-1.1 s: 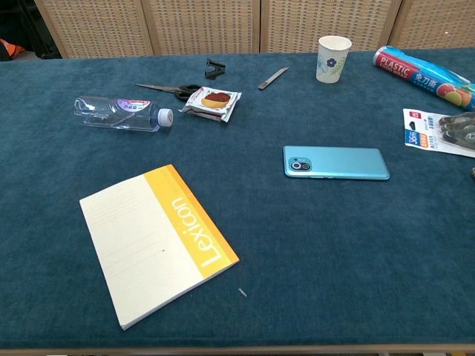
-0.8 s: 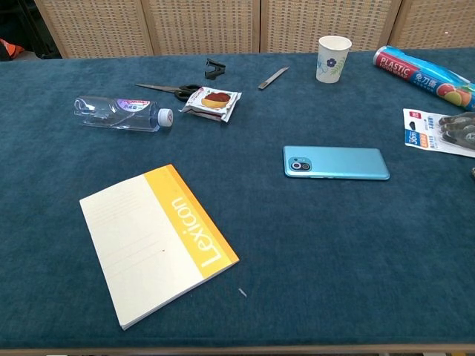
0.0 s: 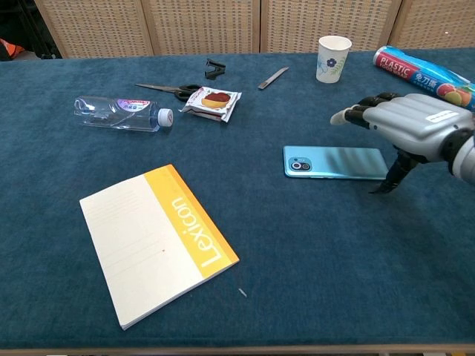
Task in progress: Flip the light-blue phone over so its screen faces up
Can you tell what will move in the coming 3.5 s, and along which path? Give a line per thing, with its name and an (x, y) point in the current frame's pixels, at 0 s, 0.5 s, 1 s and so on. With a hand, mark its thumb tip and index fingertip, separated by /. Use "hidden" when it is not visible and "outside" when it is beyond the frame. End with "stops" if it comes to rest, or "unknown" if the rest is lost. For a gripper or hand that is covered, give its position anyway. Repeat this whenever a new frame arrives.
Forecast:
light-blue phone: (335, 162) (335, 162) (334, 162) (332, 158) (335, 144) (341, 137) stops
five-fingered robot hand: (371, 192)/(332, 122) (359, 187)/(325, 126) (353, 184)/(328, 143) (349, 174)/(331, 143) (358, 137)/(349, 123) (386, 89)/(367, 60) (387, 86)/(367, 32) outside

